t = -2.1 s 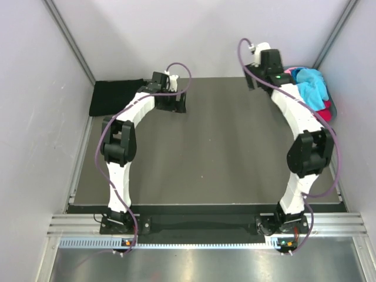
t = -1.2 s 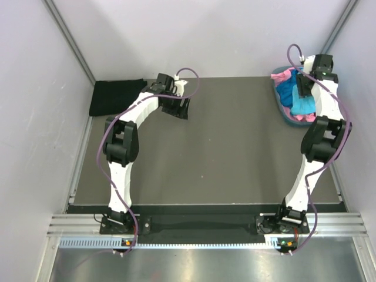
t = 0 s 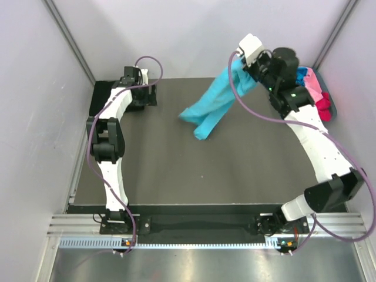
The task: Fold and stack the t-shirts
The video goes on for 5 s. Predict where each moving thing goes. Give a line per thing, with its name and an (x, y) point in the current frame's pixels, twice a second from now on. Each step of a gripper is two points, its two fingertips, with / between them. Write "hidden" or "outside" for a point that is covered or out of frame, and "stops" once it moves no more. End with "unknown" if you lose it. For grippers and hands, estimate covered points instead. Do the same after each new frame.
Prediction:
turquoise t-shirt: (219, 100) (214, 123) (214, 125) (211, 124) (178, 120) (182, 127) (182, 127) (182, 127) (182, 127) (182, 127) (200, 115)
robot's left gripper: (143, 105)/(157, 105) (166, 119)/(174, 123) (169, 130)/(176, 134) (171, 121)/(171, 121) (162, 90)/(162, 90) (167, 98)/(167, 98) (164, 104)/(164, 104) (163, 104)/(163, 104) (163, 104)/(163, 104) (163, 104)/(163, 104) (161, 92)/(161, 92)
robot's right gripper: (250, 61)/(253, 58) (241, 107)/(247, 101) (234, 122)/(239, 116) (238, 123)/(243, 117) (240, 116)/(245, 109) (225, 137)/(228, 128) (218, 139)/(220, 132) (219, 142)/(221, 136) (220, 141)/(221, 136) (223, 131)/(223, 131) (239, 92)/(239, 92)

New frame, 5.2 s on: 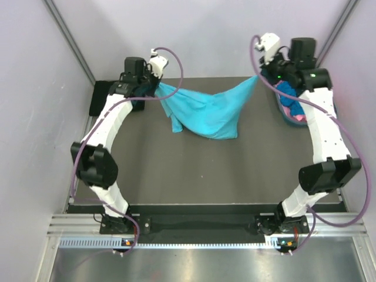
turquoise t-shirt: (209, 110) (206, 108) (201, 127) (198, 139) (198, 139) (197, 140) (201, 131) (204, 124) (203, 129) stops
robot's left gripper: (157, 86)/(157, 86) (150, 84)/(150, 84) (158, 125)/(158, 125) (162, 150)/(162, 150) (148, 159)/(148, 159) (150, 153)/(150, 153) (152, 136)/(152, 136) (148, 138)/(148, 138) (152, 154)/(152, 154) (157, 151)/(157, 151) (159, 149)/(159, 149)
robot's right gripper: (260, 73)/(260, 73) (272, 75)/(272, 75) (240, 134)/(243, 130) (222, 110)/(224, 107) (217, 119)/(220, 114) (220, 127)/(224, 120) (226, 119)/(226, 119) (246, 101)/(246, 101) (245, 121)/(249, 117) (221, 101)/(224, 98) (214, 107)/(218, 104)

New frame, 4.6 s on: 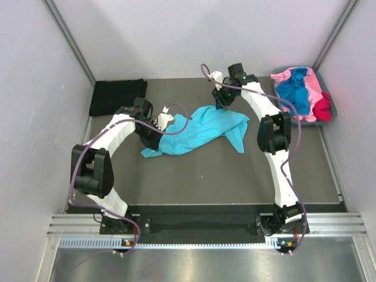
robot's left gripper: (158, 150)/(158, 150) (160, 149)/(160, 149) (161, 146)/(161, 146) (162, 145)/(162, 145) (162, 145)/(162, 145) (163, 141)/(163, 141) (163, 140)/(163, 140) stops
robot's right gripper: (217, 108)/(220, 105) (213, 104)/(217, 101) (211, 104)/(216, 100) (205, 107)/(209, 104) (206, 111)/(208, 109) (207, 107)/(207, 107) (206, 127)/(208, 125) (214, 92)/(217, 90) (219, 109)/(220, 108) (218, 112)/(221, 111) (222, 111)/(225, 109)

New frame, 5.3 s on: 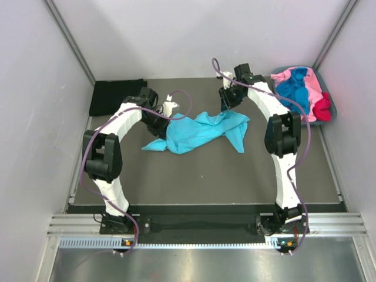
turquoise t-shirt: (203, 130) (203, 130) (204, 130) (211, 120) (216, 112) (210, 123) (209, 127) (209, 127) (209, 127) (209, 125) (209, 122)
robot's left gripper: (166, 139)/(166, 139) (166, 139)/(166, 139) (168, 139)/(168, 139) (167, 136)/(167, 136) (169, 114)/(169, 114) (163, 138)/(167, 142) (176, 113)/(180, 116) (183, 120)/(188, 122) (188, 123)/(188, 124) (183, 100)/(183, 100) (162, 81)/(162, 81)
robot's right gripper: (222, 111)/(225, 109) (221, 113)/(224, 112) (219, 112)/(222, 111) (220, 101)/(220, 101) (235, 64)/(235, 64) (239, 98)/(239, 98) (247, 85)/(247, 85) (247, 88)/(247, 88) (246, 88)/(246, 88) (250, 67)/(250, 67) (261, 59)/(261, 59)

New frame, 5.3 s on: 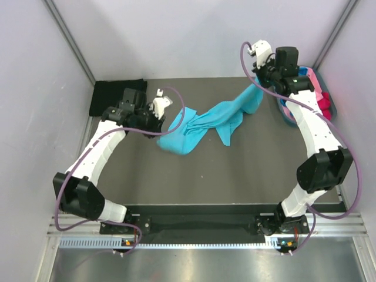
turquoise t-shirt: (209, 121) (209, 122) (209, 122) (209, 122) (209, 122) (208, 120) (213, 109) (228, 117) (232, 123) (231, 124) (228, 125)
robot's left gripper: (159, 131)/(161, 134) (180, 87)/(184, 91) (194, 115)/(199, 119) (196, 110)/(201, 115) (198, 113)/(200, 115) (197, 98)/(197, 98) (149, 69)/(149, 69) (140, 70)/(141, 71) (175, 100)/(182, 102) (195, 101)/(199, 101) (194, 117)/(200, 119)
robot's right gripper: (259, 76)/(259, 76) (253, 84)/(253, 84) (253, 86)/(253, 86) (253, 87)/(253, 87) (252, 89)/(252, 89) (254, 88)/(254, 88) (279, 54)/(279, 54) (295, 60)/(295, 60) (277, 87)/(277, 87) (276, 97)/(276, 97) (269, 108)/(269, 108)

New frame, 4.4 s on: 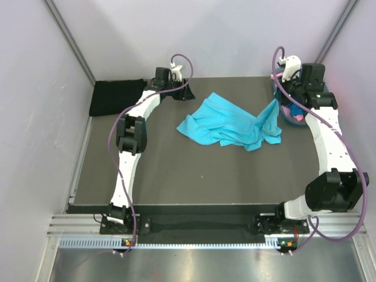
turquoise t-shirt: (231, 124) (229, 125) (225, 127) (225, 127) (224, 127) (224, 127) (223, 129) (219, 136) (215, 138) (212, 141) (211, 142)
robot's left gripper: (190, 97)/(196, 98) (197, 115)/(203, 117) (176, 141)/(181, 144) (174, 120)/(180, 124) (191, 103)/(200, 107) (200, 102)/(208, 107) (202, 108)/(202, 108) (181, 141)/(181, 142) (172, 128)/(177, 131) stops
robot's right gripper: (277, 95)/(277, 95) (270, 106)/(270, 106) (266, 111)/(266, 111) (268, 113)/(268, 113) (269, 115)/(269, 115) (269, 117)/(269, 117) (269, 118)/(269, 118) (266, 124)/(266, 124) stops

